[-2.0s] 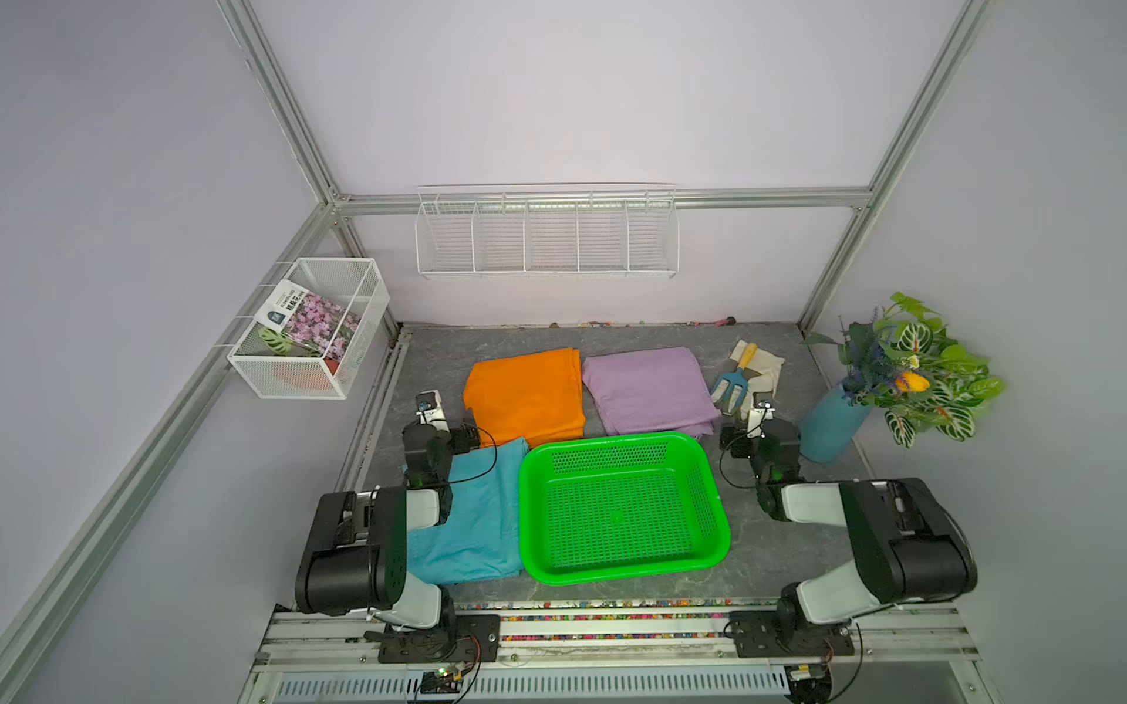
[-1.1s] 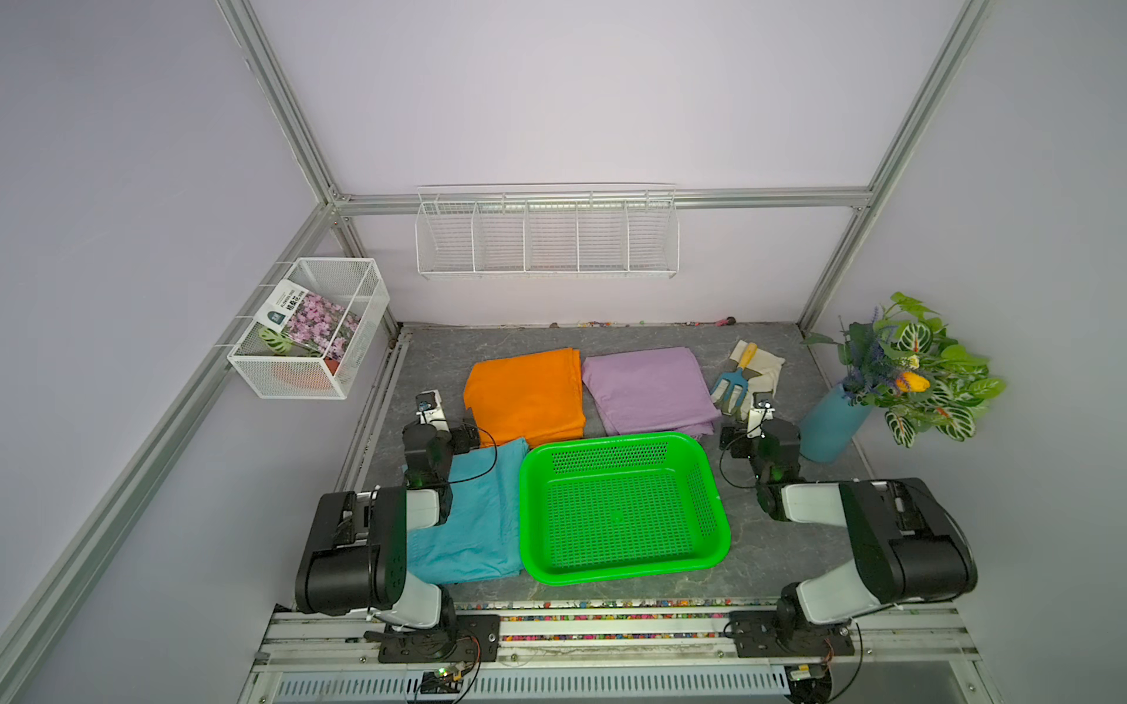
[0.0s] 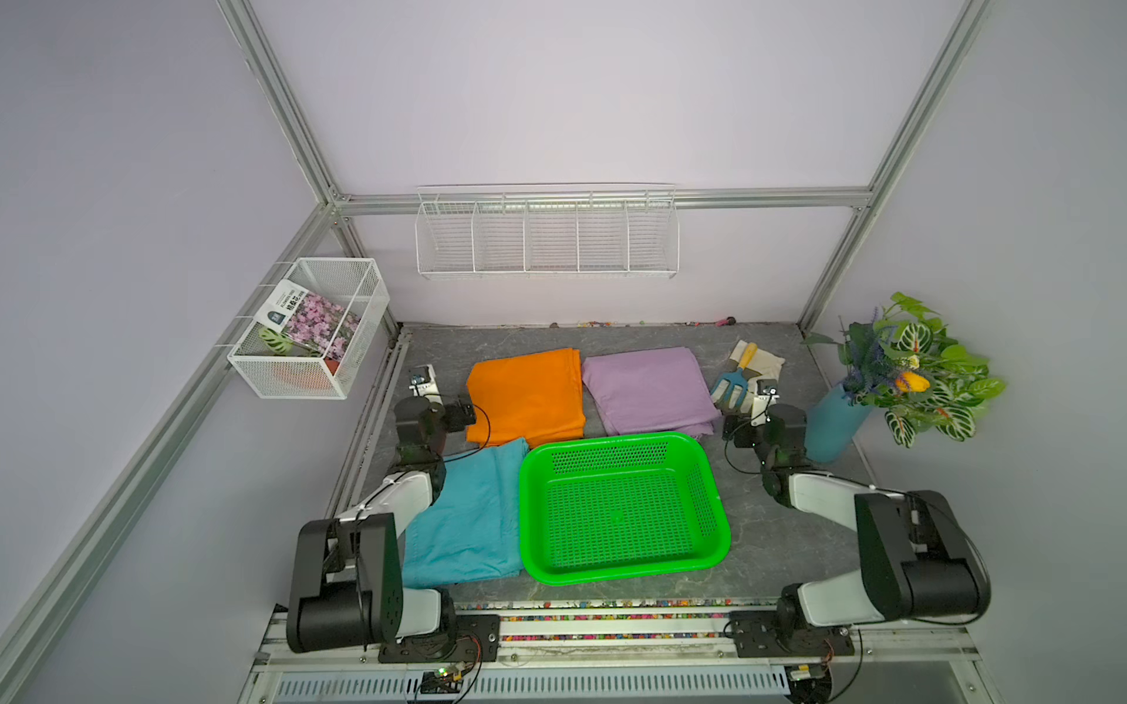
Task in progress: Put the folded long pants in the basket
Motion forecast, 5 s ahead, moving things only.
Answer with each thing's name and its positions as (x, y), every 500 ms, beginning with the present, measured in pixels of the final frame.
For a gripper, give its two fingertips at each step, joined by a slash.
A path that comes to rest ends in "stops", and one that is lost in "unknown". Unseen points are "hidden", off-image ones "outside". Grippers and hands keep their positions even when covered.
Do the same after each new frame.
folded orange pants: (527, 396) (527, 396) (527, 396) (527, 396) (528, 396) (528, 396) (528, 396) (528, 396) (525, 394) (525, 391) (528, 370)
robot's left gripper: (423, 396)/(466, 390) (441, 372)/(479, 363) (459, 396)/(489, 378) (474, 412)/(500, 398) (492, 405)/(497, 403) (492, 405)/(497, 403) (492, 406)/(497, 403) (492, 406)/(497, 404) (492, 405)/(496, 403) (498, 385)/(502, 382) (495, 371)/(499, 368)
robot's right gripper: (726, 410)/(769, 410) (704, 370)/(749, 369) (657, 385)/(697, 380) (649, 386)/(687, 382) (614, 383)/(649, 378) (564, 394)/(595, 398) (562, 404)/(592, 410) (549, 397)/(574, 405) (552, 397)/(556, 399) (551, 392)/(556, 394) (551, 361)/(556, 363)

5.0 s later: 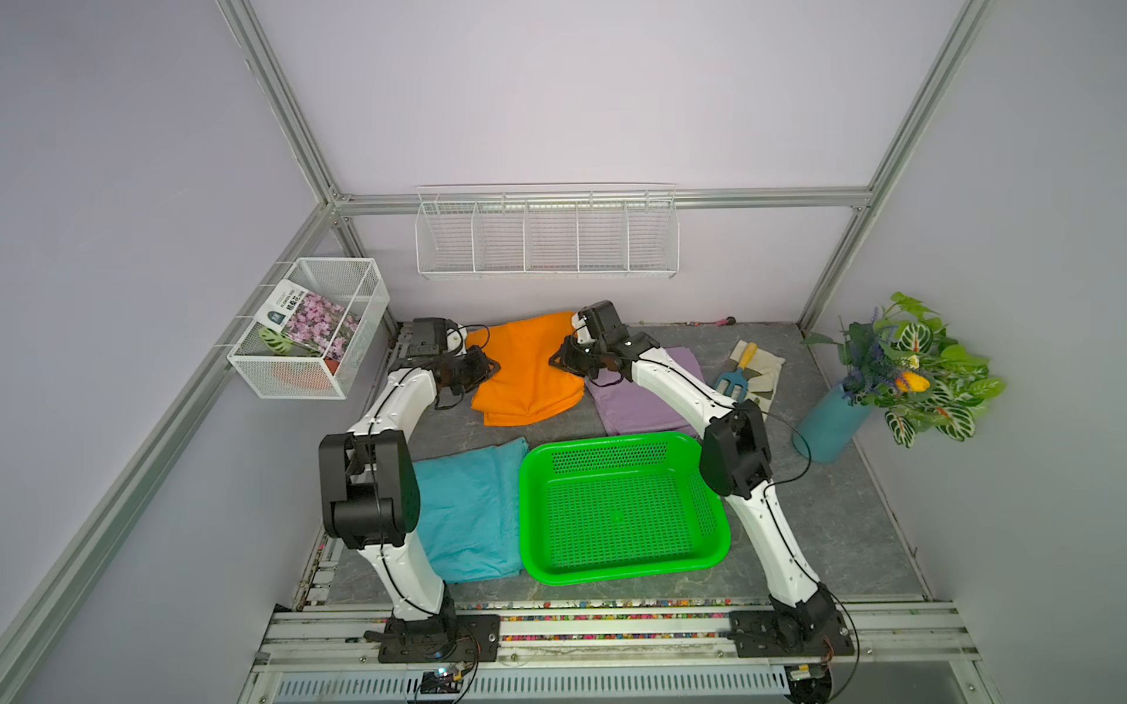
folded orange pants: (528, 370) (535, 371) (588, 421) (614, 463) (618, 475) (618, 485) (623, 499) (622, 512) stops
robot's left gripper: (495, 371)/(499, 368) (500, 368)/(504, 365) (547, 412)/(553, 410) (575, 468)/(581, 467) (572, 474)/(578, 474) (571, 482)/(577, 481) (574, 498)/(580, 497) (574, 515)/(580, 514) (546, 486)/(583, 483) (557, 413)/(596, 414) (548, 375)/(584, 370)
robot's right gripper: (551, 361)/(556, 363) (561, 363)/(567, 365) (615, 412)/(621, 413) (656, 475)/(662, 475) (649, 482)/(656, 483) (652, 492)/(658, 492) (658, 506)/(665, 507) (657, 519)/(664, 521) (661, 506)/(695, 508) (664, 454)/(710, 455) (673, 398)/(715, 404)

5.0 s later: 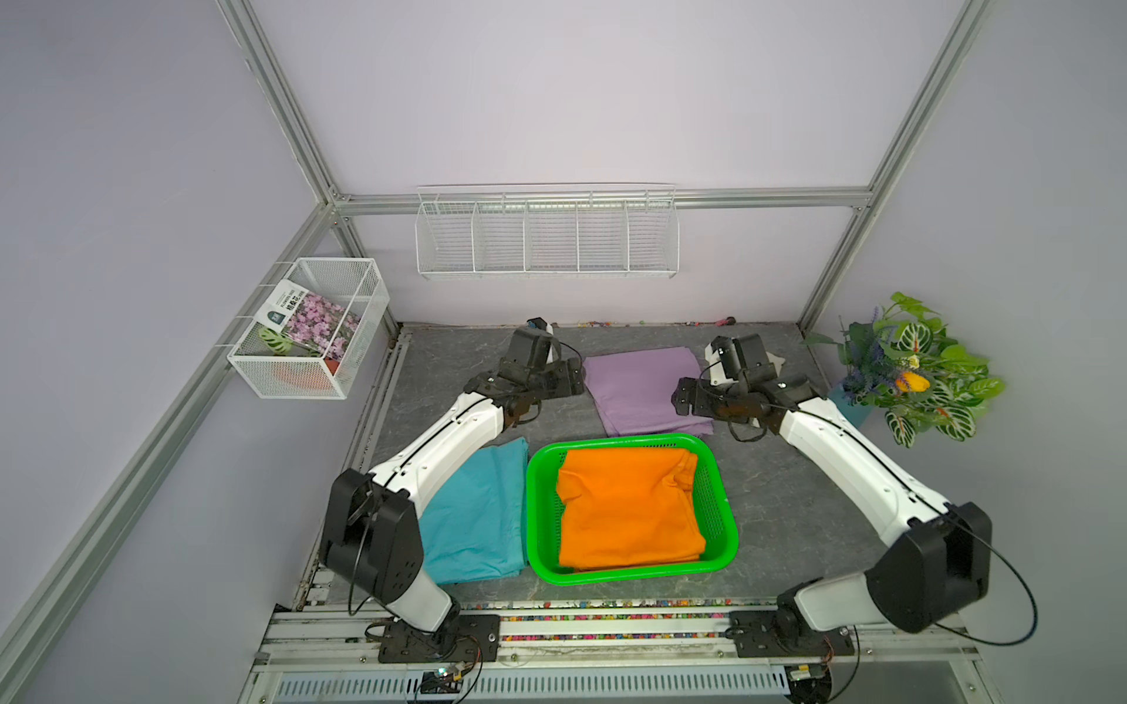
folded purple pants: (650, 391) (650, 391) (650, 391) (652, 391) (655, 391) (640, 391) (635, 391) (633, 391) (631, 391) (628, 376) (634, 348)
robot's left gripper: (549, 378)/(585, 373) (563, 371)/(595, 365) (575, 400)/(602, 390) (594, 394)/(618, 384) (618, 391)/(618, 391) (604, 391)/(604, 391) (596, 391)/(596, 391) (596, 390)/(596, 390) (596, 389)/(596, 388) (600, 363)/(601, 363) (605, 336)/(606, 335)
robot's right gripper: (673, 400)/(715, 405) (672, 383)/(707, 390) (659, 397)/(689, 403) (655, 395)/(684, 403) (653, 394)/(681, 403) (652, 383)/(680, 393) (659, 379)/(684, 391) (646, 383)/(667, 394) (650, 392)/(653, 393) (646, 365)/(649, 367) (651, 336)/(654, 338)

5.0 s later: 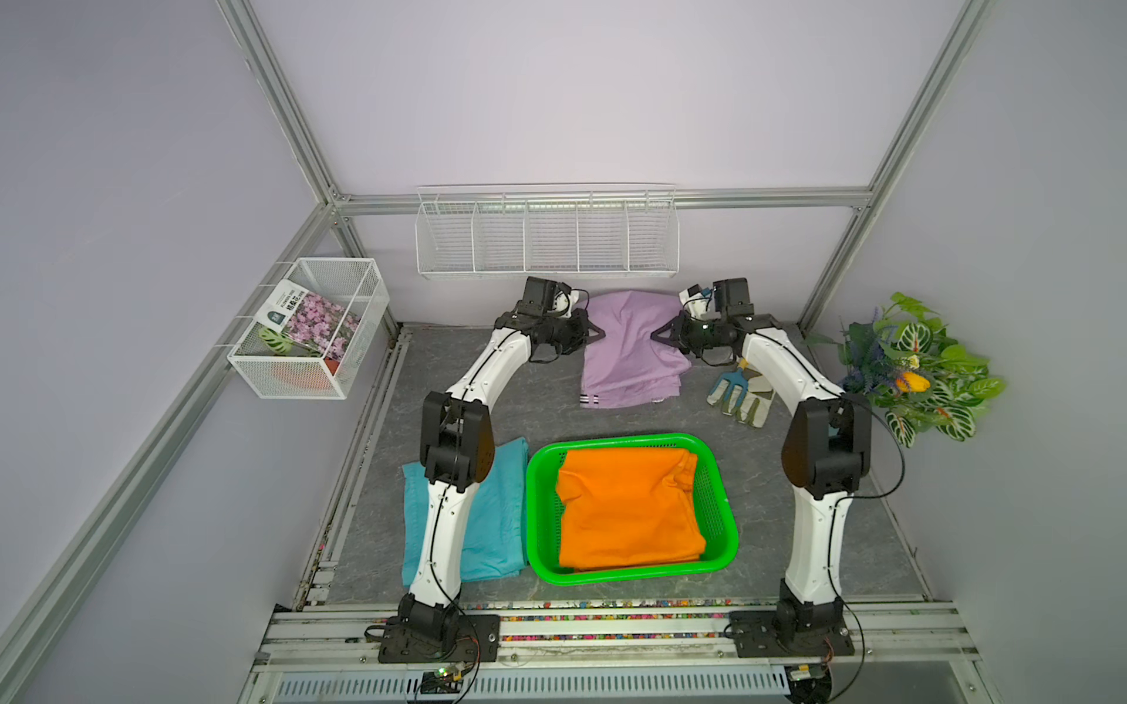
folded orange pants: (629, 509) (629, 509) (629, 509) (629, 509) (627, 498) (632, 451) (641, 428) stops
folded purple pants: (634, 348) (637, 352) (636, 436) (636, 496) (633, 482) (633, 436) (641, 417) stops
green plastic basket: (630, 509) (630, 509) (630, 509) (630, 509) (629, 497) (632, 449) (641, 428) stops
robot's left gripper: (605, 336)/(606, 335) (603, 334)/(603, 334) (597, 412)/(598, 411) (589, 470)/(590, 469) (590, 469)/(591, 469) (604, 419)/(605, 419) (609, 406)/(610, 405) (596, 388)/(615, 382) (558, 373)/(580, 368) (486, 460)/(490, 459) (490, 496)/(490, 496)
robot's right gripper: (651, 336)/(654, 338) (663, 343)/(665, 344) (662, 423)/(665, 424) (667, 485)/(671, 485) (661, 483)/(665, 484) (666, 438)/(670, 438) (669, 423)/(678, 424) (666, 399)/(705, 407) (625, 394)/(664, 391) (529, 501)/(562, 479) (505, 522)/(540, 505)

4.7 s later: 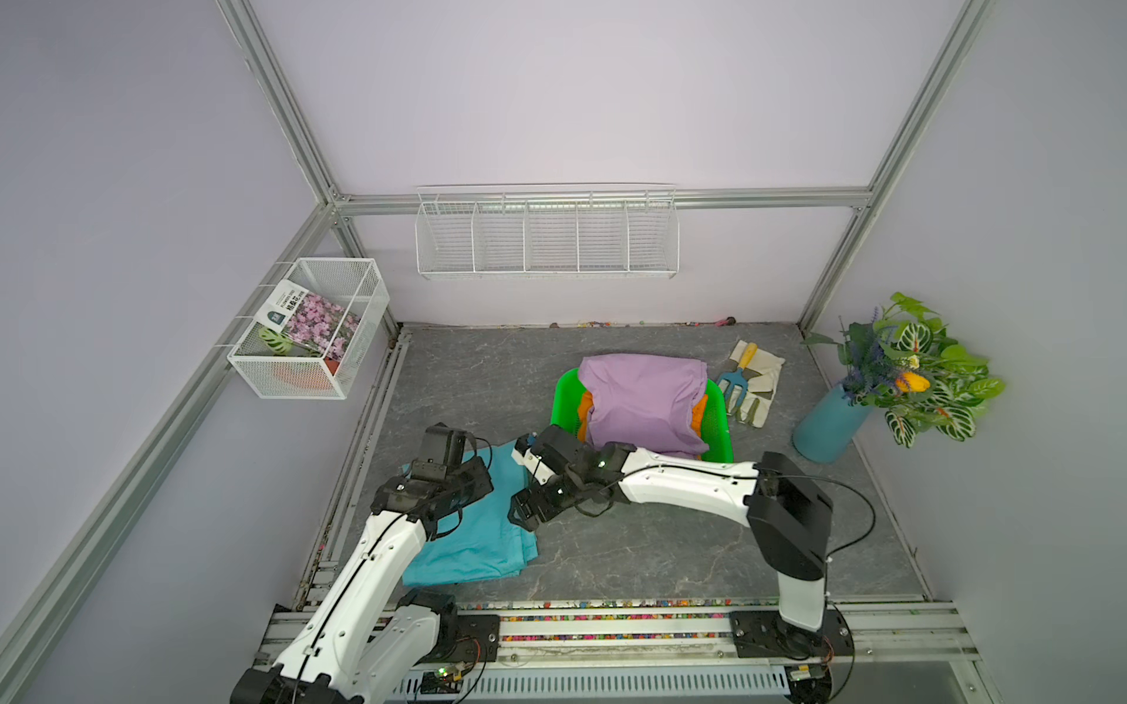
folded orange pants: (643, 422) (643, 422) (643, 422) (643, 422) (648, 419) (662, 412) stops
folded purple pants: (645, 410) (645, 410) (645, 410) (645, 410) (650, 407) (664, 400) stops
folded turquoise pants: (465, 514) (467, 514) (468, 514) (470, 513) (481, 501) (505, 477) (508, 474) (509, 473) (504, 469) (507, 447) (545, 405)
green plastic basket: (643, 422) (643, 422) (643, 422) (643, 422) (648, 419) (662, 410) stops
robot's left gripper: (479, 481)/(480, 481) (485, 499)/(485, 498) (479, 507)/(480, 506) (485, 500)/(485, 500) (478, 494)/(487, 484) (455, 485)/(478, 458) (454, 481)/(477, 457) (481, 470)/(497, 457) (482, 466)/(486, 463) (475, 440)/(479, 437) (529, 391)/(532, 389)
robot's right gripper: (510, 519)/(543, 498) (499, 521)/(533, 507) (500, 515)/(535, 506) (501, 515)/(516, 512) (512, 505)/(516, 505) (546, 480)/(550, 479) (545, 482)/(549, 481) (542, 479)/(546, 479) (539, 476)/(543, 475) (523, 465)/(527, 464) (566, 414)/(570, 414)

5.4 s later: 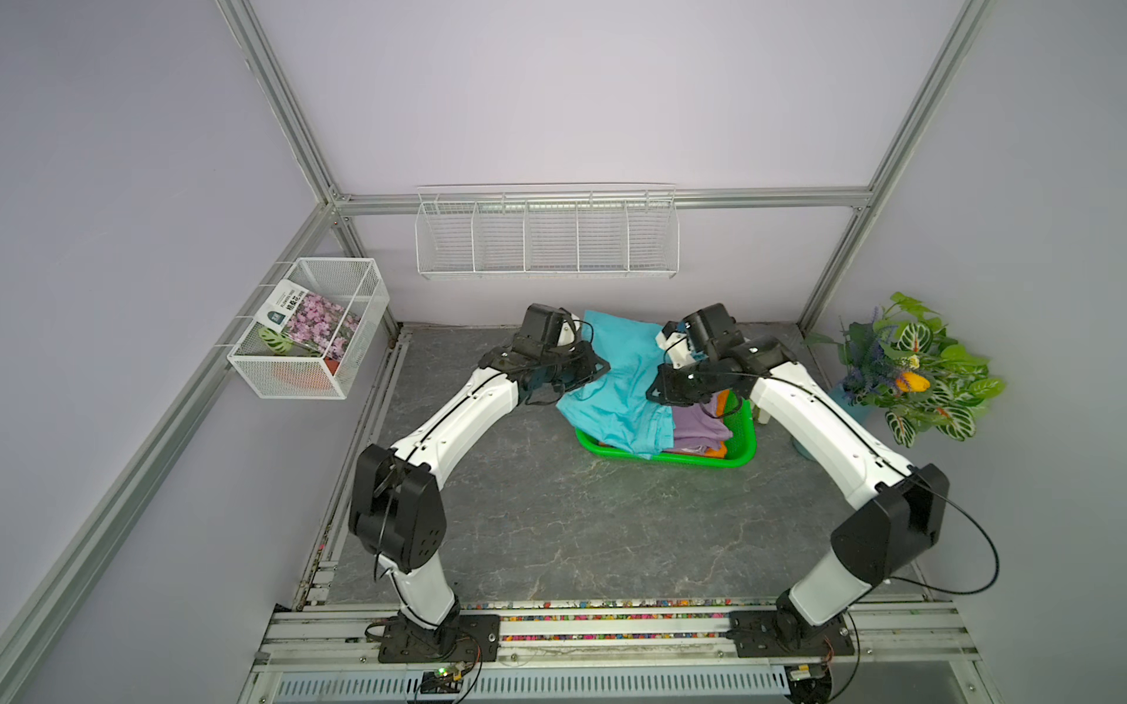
folded orange pants: (666, 410) (666, 410) (666, 410) (661, 410) (641, 408) (625, 405) stops
folded purple pants: (667, 398) (667, 398) (667, 398) (663, 397) (642, 395) (623, 392) stops
folded turquoise pants: (622, 385) (664, 388) (662, 399) (656, 399) (634, 397) (618, 396) stops
green plastic basket: (666, 408) (666, 408) (666, 408) (661, 408) (641, 406) (625, 403) stops
robot's left gripper: (604, 369)/(607, 367) (640, 375)/(644, 373) (637, 394)/(641, 392) (630, 404)/(633, 403) (598, 403)/(602, 401) (582, 403)/(595, 398) (567, 379)/(587, 374) (478, 354)/(513, 351) (426, 419)/(459, 412) (425, 419)/(464, 412) (432, 417)/(474, 413)
robot's right gripper: (648, 397)/(652, 397) (699, 396)/(703, 397) (697, 414)/(701, 415) (690, 424)/(694, 425) (658, 418)/(662, 419) (645, 412)/(663, 415) (657, 383)/(689, 388) (705, 403)/(743, 398) (718, 424)/(755, 421) (720, 423)/(762, 421) (722, 421)/(765, 420)

